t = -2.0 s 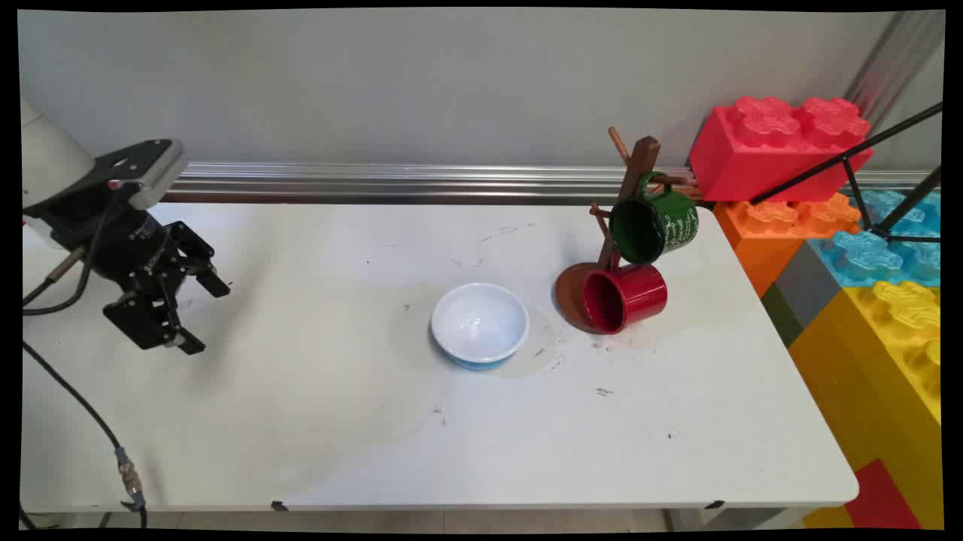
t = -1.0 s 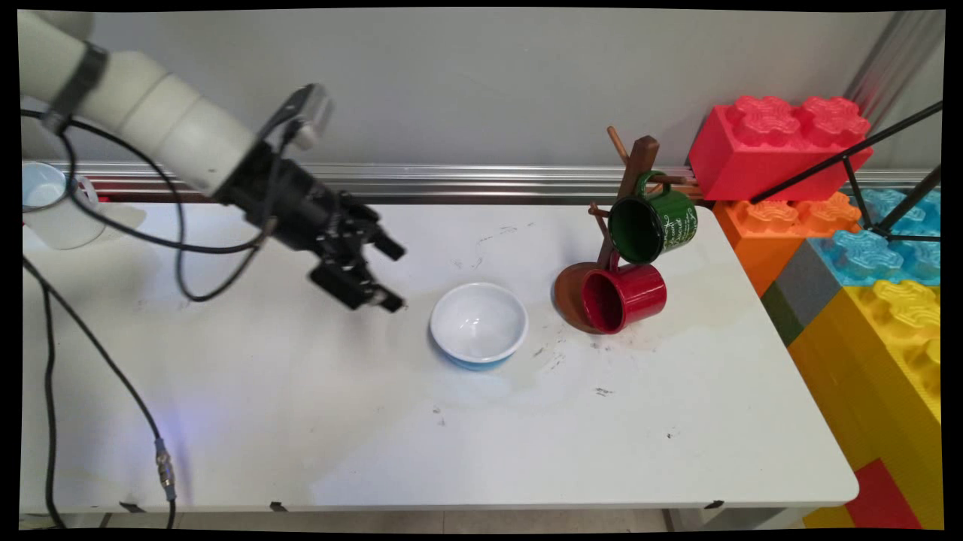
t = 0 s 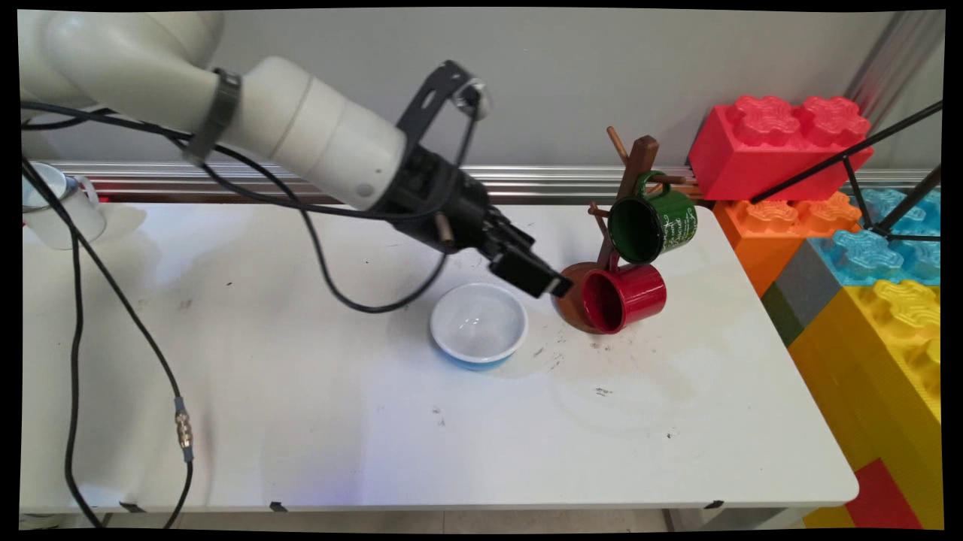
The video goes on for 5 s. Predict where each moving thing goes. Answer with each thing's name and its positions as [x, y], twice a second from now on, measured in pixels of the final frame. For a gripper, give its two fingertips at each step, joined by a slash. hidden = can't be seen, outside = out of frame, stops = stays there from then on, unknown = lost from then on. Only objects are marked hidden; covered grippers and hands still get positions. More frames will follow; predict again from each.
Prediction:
robot gripper: [566, 290]/[531, 243] [626, 276]/[585, 242] [665, 263]/[624, 234] [695, 250]/[646, 229] [705, 246]/[650, 226] [714, 242]/[654, 224] [720, 238]/[656, 222] [716, 236]/[655, 222] [710, 234]/[658, 223] [696, 229]/[672, 224] [686, 228]/[676, 225]

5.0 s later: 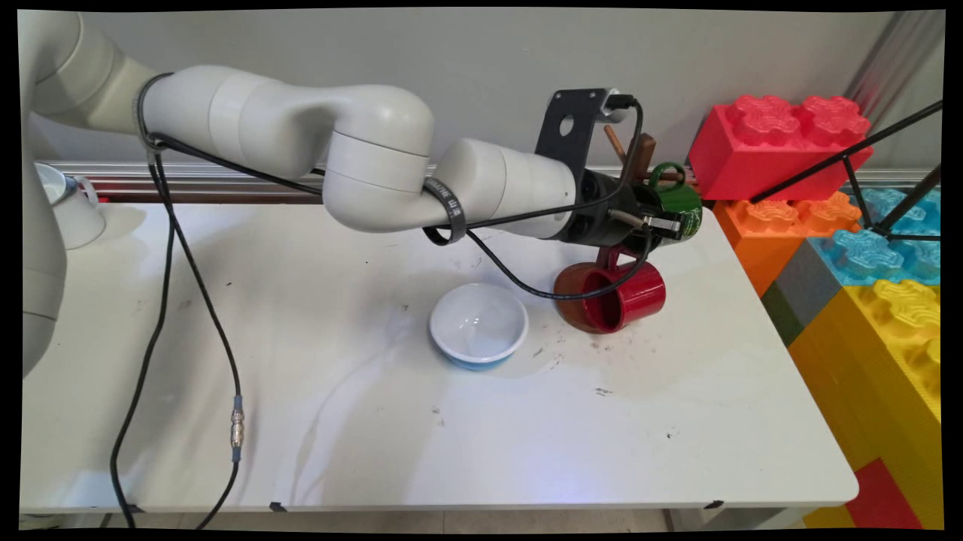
green mug: [659, 216] [663, 214] [679, 215] [700, 222] [701, 230] [673, 251] [640, 275] [607, 293] [577, 303] [556, 323] [542, 353]
robot gripper: [686, 228]/[676, 225] [689, 223]/[680, 220] [703, 219]/[694, 216] [722, 222]/[713, 221] [725, 232]/[716, 230] [695, 258]/[687, 256] [661, 286]/[653, 283] [628, 308]/[620, 305] [599, 319]/[592, 316] [582, 339]/[575, 336] [573, 373]/[566, 370]

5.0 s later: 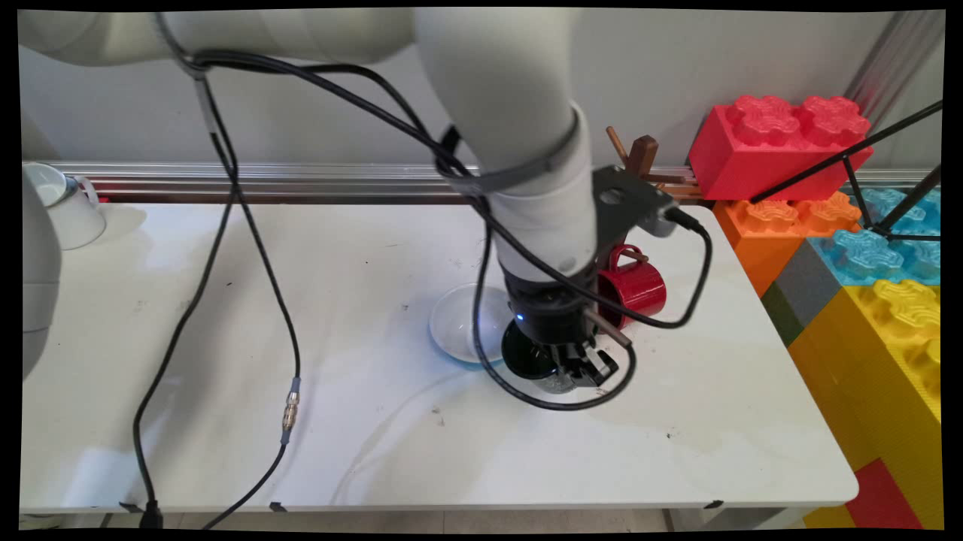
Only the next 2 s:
green mug: [542, 353] [548, 365] [555, 377] [561, 388] [563, 388]
robot gripper: [573, 373]/[566, 370] [580, 386]/[573, 382] [588, 399]/[580, 394] [595, 412]/[586, 405] [597, 424]/[573, 395]

